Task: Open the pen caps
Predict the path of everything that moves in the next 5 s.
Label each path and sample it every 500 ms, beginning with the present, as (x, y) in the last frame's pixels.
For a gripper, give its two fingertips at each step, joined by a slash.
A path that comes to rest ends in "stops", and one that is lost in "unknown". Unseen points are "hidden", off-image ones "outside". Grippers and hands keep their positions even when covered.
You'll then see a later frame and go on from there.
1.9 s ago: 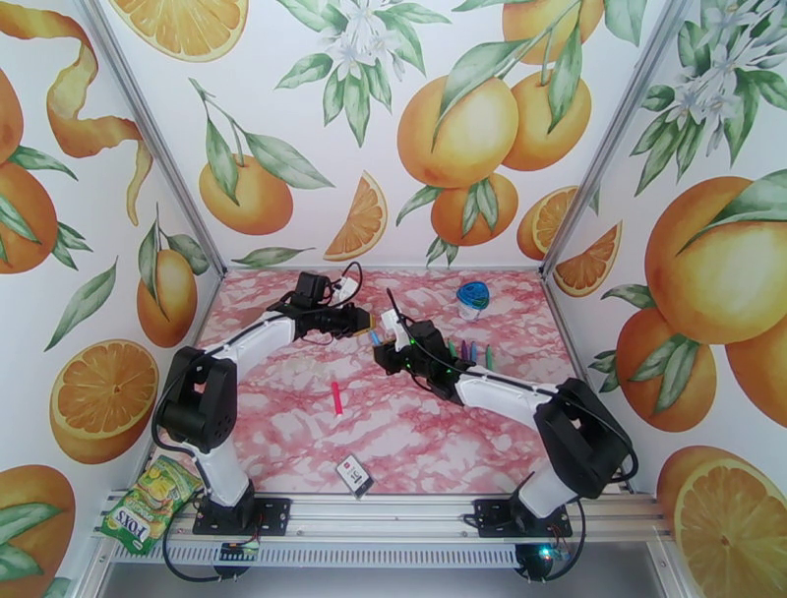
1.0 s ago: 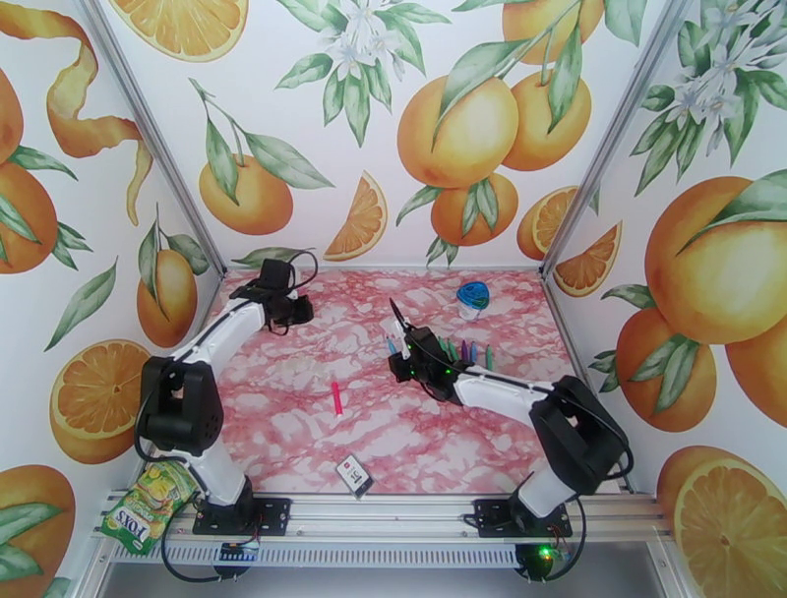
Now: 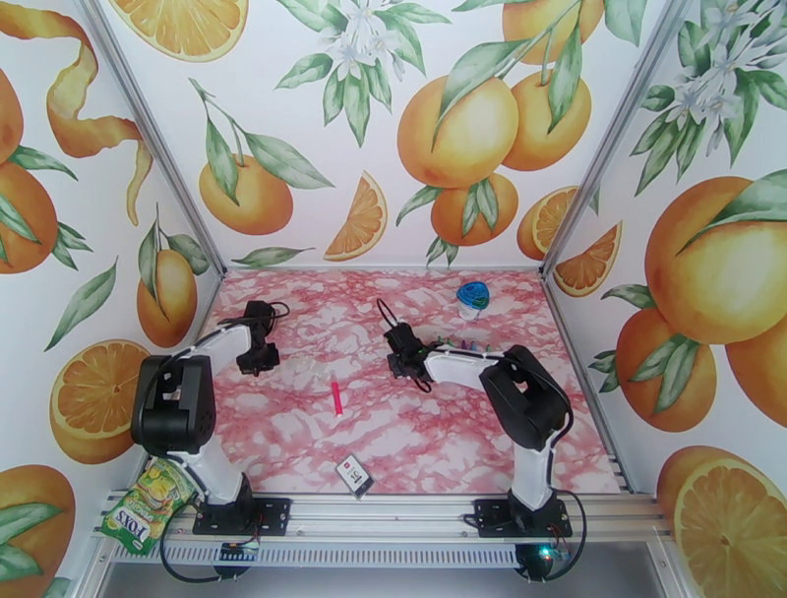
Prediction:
pink highlighter pen: (337, 397) (337, 397) (337, 397) (337, 397) (337, 397) (337, 397) (342, 396) (346, 395) hidden (368, 358) (367, 349)
left gripper: (264, 369)/(261, 368) (266, 372)/(261, 370) (268, 371)/(257, 370) (273, 364)/(263, 361) (294, 336)/(289, 325) (289, 333)/(283, 321) (286, 332)/(280, 320) (291, 329)/(285, 317) (307, 321)/(302, 311) (346, 318)/(342, 308) (366, 322)/(363, 312)
right gripper: (396, 368)/(401, 367) (401, 368)/(406, 367) (398, 368)/(406, 366) (369, 373)/(379, 367) (339, 388)/(349, 381) (330, 398)/(342, 393) (337, 401)/(344, 397) (347, 398)/(352, 396) (367, 387)/(372, 384) (369, 366)/(374, 364) (368, 359)/(373, 356)

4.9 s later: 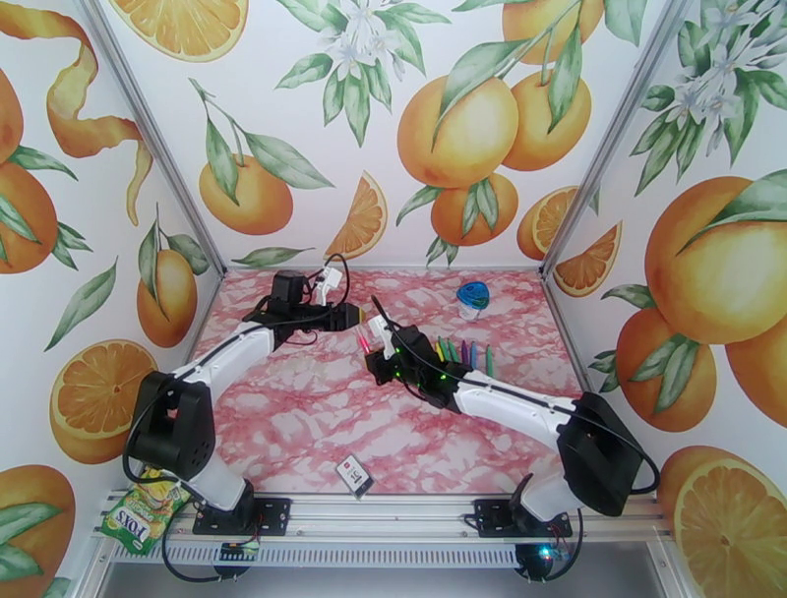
pink highlighter pen: (366, 349) (367, 348) (368, 347) (369, 346) (371, 346) (375, 349) (381, 353) (387, 358) (389, 349) hidden hidden
left gripper: (365, 321)/(363, 311) (367, 323)/(365, 315) (369, 326)/(367, 318) (370, 328)/(370, 322) (371, 328)/(371, 323) (373, 329)/(373, 324) (363, 326)/(362, 322) (349, 321)/(348, 317) (346, 345)/(343, 341) (344, 359)/(340, 357) (341, 371)/(338, 370)
right gripper: (368, 359)/(373, 357) (368, 358)/(373, 355) (368, 356)/(373, 353) (366, 354)/(371, 351) (367, 352)/(372, 350) (373, 355)/(378, 352) (379, 359)/(384, 357) (385, 364)/(390, 362) (385, 357)/(390, 354) (389, 360)/(394, 358) (392, 364)/(397, 363)

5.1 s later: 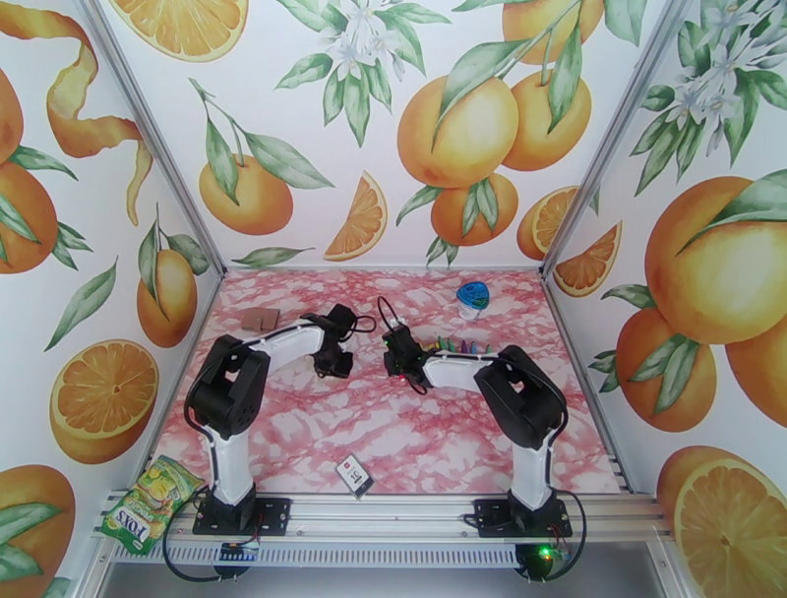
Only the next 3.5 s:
left gripper: (341, 373)/(337, 372) (344, 374)/(336, 373) (354, 356)/(346, 351) (327, 331)/(316, 323) (293, 337)/(246, 334) stops
right gripper: (392, 365)/(397, 364) (392, 367)/(402, 365) (391, 353)/(404, 349) (405, 337)/(433, 333) (467, 335)/(518, 338) (477, 344)/(526, 354) (478, 338)/(526, 347) (478, 338)/(526, 347)

